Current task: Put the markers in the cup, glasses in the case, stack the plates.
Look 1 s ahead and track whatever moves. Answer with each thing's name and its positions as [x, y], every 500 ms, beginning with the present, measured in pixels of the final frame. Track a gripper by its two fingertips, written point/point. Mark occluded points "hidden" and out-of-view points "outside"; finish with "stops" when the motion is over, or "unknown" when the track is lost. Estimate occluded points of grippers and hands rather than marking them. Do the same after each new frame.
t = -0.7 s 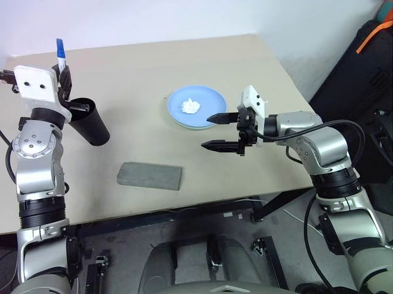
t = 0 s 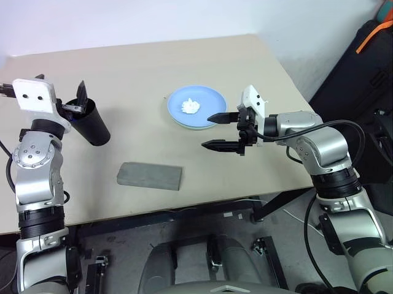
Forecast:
left gripper: [43, 75]/[83, 80] [83, 111]/[110, 125] [97, 135]/[117, 154]
right gripper: [207, 119]/[201, 145] [212, 114]/[205, 140] [217, 108]/[209, 133]

